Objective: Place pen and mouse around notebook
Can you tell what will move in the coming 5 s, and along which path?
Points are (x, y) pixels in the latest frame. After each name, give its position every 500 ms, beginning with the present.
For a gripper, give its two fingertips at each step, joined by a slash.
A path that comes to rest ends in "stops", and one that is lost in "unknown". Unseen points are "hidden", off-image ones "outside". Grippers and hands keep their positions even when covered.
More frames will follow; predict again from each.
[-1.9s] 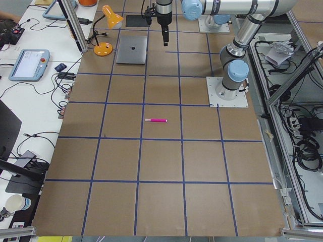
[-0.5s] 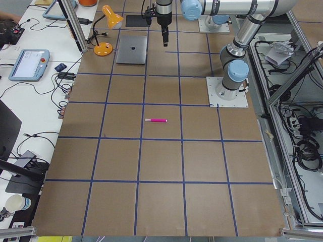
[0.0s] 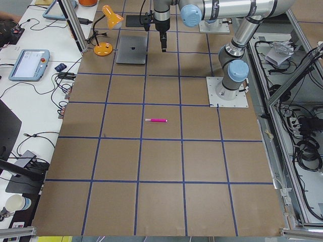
white computer mouse: hidden hidden (161, 4) (161, 3) (159, 1) (151, 2) (141, 7) (138, 16) stops
right gripper: (164, 51)/(164, 46) (165, 72)/(165, 66) (166, 91)/(166, 85) (166, 105)/(165, 98) (164, 115)/(164, 108) (160, 122)/(160, 114) (157, 127)/(157, 119) (157, 128)/(157, 120) (157, 126)/(157, 120) (157, 125)/(157, 120) (156, 118)/(155, 115)
left gripper: outside outside (163, 5)/(163, 1) (163, 6)/(163, 1) (161, 4)/(161, 0) (152, 5)/(152, 1) (143, 10)/(143, 5) (139, 17)/(139, 12) (140, 12)/(140, 8) (141, 8)/(141, 3) outside

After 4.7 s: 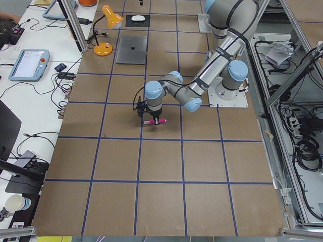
pink pen: (155, 122) (153, 112) (151, 101) (151, 79) (152, 65) (154, 58) (156, 51) stops
right gripper: (157, 124)/(156, 120) (156, 113)/(155, 110) (154, 101)/(153, 98) (154, 79)/(152, 77) (154, 64)/(152, 63) (156, 57)/(153, 56) (158, 50)/(155, 49) (158, 49)/(154, 48) (159, 50)/(153, 49) (158, 50)/(152, 50) (153, 52)/(149, 52)

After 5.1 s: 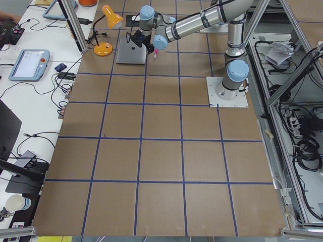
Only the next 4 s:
right gripper: (152, 52)/(148, 53) (148, 56)/(148, 55) (147, 57)/(149, 53) (154, 51)/(154, 47) (157, 48)/(157, 43) stops

